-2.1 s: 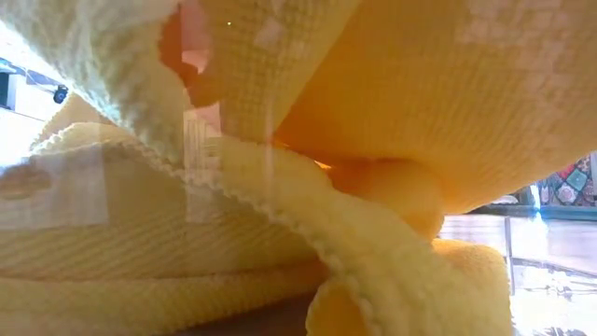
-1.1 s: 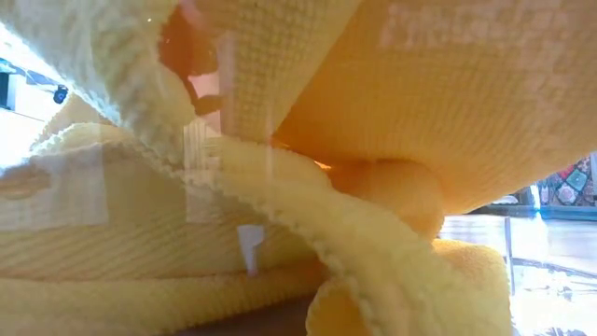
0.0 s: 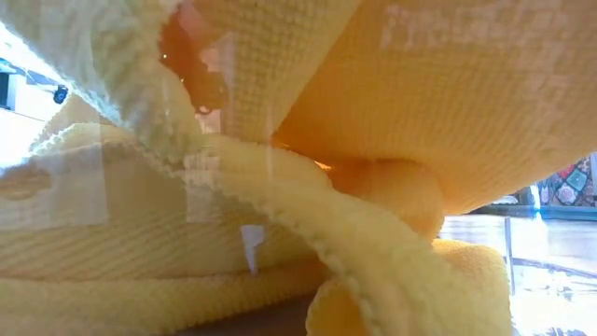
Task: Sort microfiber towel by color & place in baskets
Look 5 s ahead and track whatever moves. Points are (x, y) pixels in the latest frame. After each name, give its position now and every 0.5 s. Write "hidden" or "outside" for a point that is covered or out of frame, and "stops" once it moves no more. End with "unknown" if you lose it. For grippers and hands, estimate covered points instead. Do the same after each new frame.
yellow microfiber towel: (291, 157) (291, 157) (291, 157) (291, 157) (291, 157) (292, 158) (295, 162) (298, 168) stops

